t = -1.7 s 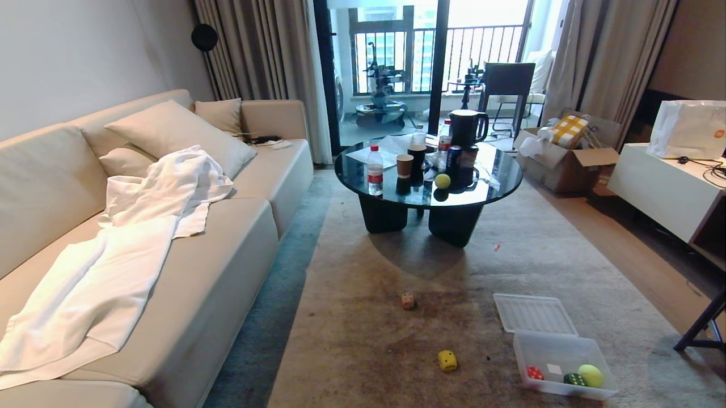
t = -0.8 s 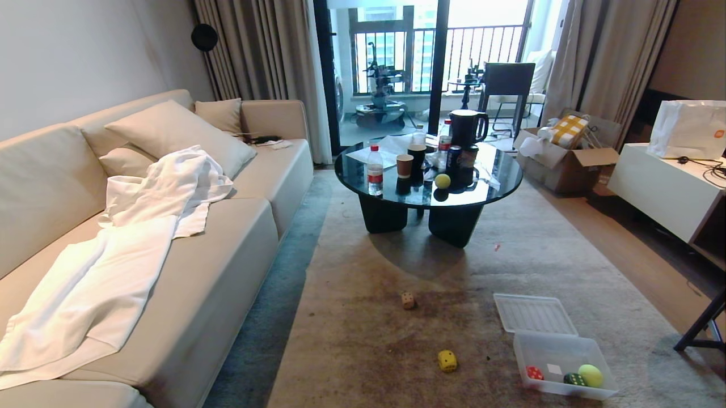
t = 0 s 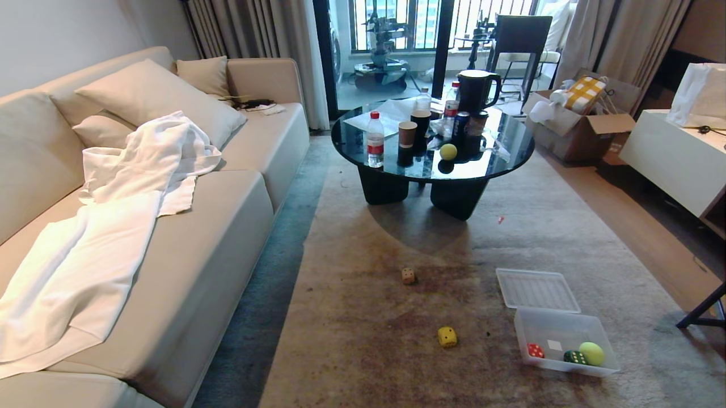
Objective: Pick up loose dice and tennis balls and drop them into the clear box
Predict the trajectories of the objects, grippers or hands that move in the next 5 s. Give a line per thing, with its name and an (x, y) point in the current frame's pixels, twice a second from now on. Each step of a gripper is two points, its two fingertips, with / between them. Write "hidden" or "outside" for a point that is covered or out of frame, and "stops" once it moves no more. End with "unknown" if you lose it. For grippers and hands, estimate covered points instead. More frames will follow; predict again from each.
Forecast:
yellow die: (447, 337) (448, 320) (449, 303) (452, 286) (455, 271) (458, 256) (462, 241) (468, 227) (475, 212) (486, 198) (494, 188)

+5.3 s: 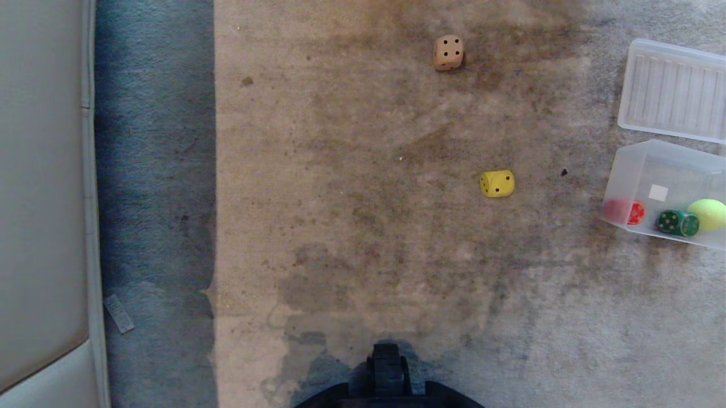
yellow die: (497, 184) (497, 184) (497, 184) (497, 184) (497, 184) (497, 184) (497, 184) (497, 184) (497, 184) (497, 185) (517, 182)
robot's right gripper: outside outside (675, 283)/(676, 283) (534, 224)/(535, 224) (498, 216)/(515, 212) (485, 210)/(517, 200) (481, 213)/(517, 194) (477, 210)/(515, 189) (472, 199)/(509, 178) (482, 191)/(503, 181) (500, 188)/(522, 179)

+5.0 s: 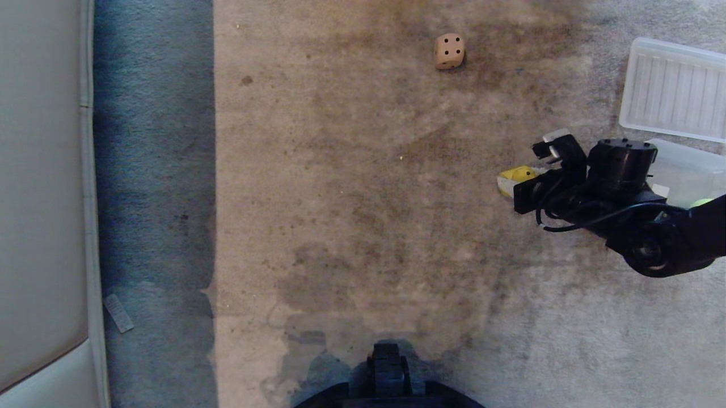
yellow die: (517, 182) (563, 205) (642, 292) (723, 403) hidden hidden hidden hidden hidden hidden hidden
robot's right gripper: (500, 188)/(522, 179) (542, 204)/(568, 197) (627, 286)/(660, 281) outside outside stops

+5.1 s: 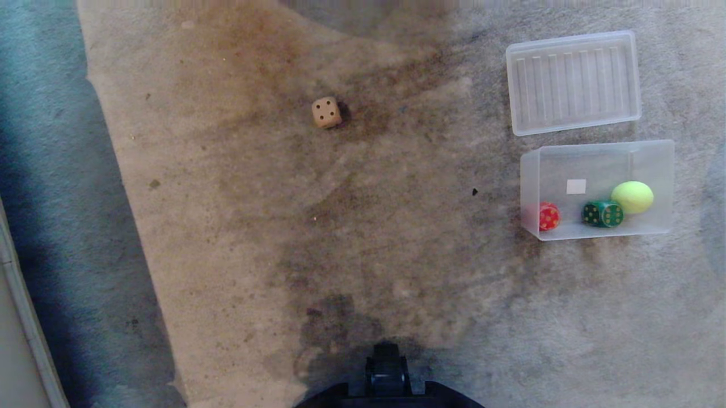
yellow die: hidden hidden hidden hidden hidden (688, 271) (625, 202) (588, 192) (556, 182) stops
robot's right gripper: outside outside outside outside outside (659, 259)/(696, 264) (614, 195)/(645, 202) (589, 188)/(622, 195) (585, 191)/(631, 200) (632, 228)/(662, 236) (697, 324)/(699, 324)

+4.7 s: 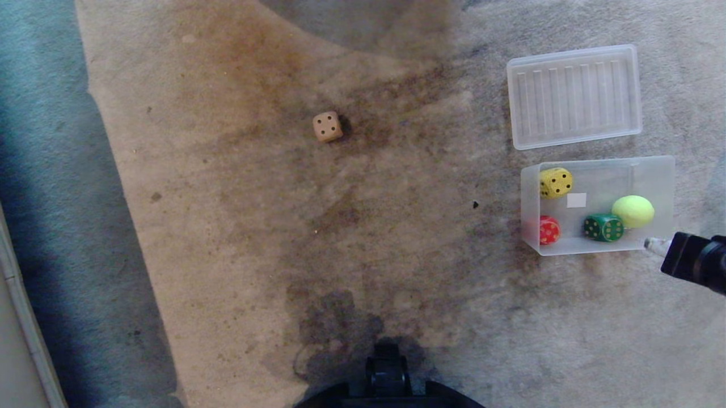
yellow die: (555, 182) (554, 182) (554, 182) (554, 182) (554, 182) (554, 182) (554, 182) (592, 205) (624, 226) (632, 232) (632, 232)
robot's right gripper: (652, 252)/(653, 252) (708, 354)/(709, 354) (718, 356)/(719, 356) (718, 356)/(720, 356) outside outside outside outside stops

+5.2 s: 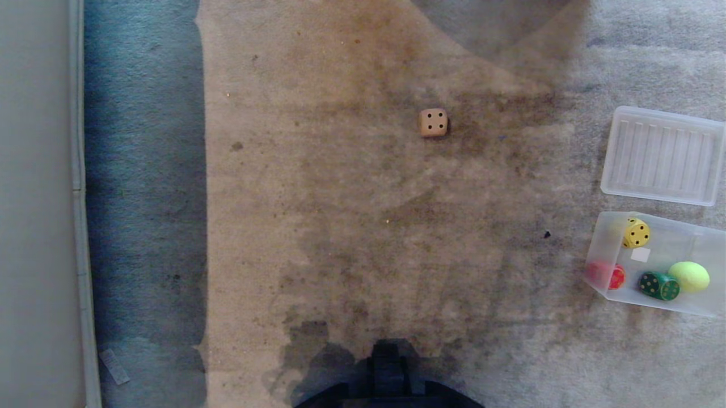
yellow die: (632, 232) (632, 232) (632, 232) (632, 232) (632, 232) (632, 237) (630, 267) (630, 275) stops
robot's right gripper: outside outside outside outside outside outside outside outside outside (714, 343)/(716, 343) (538, 251)/(539, 251)

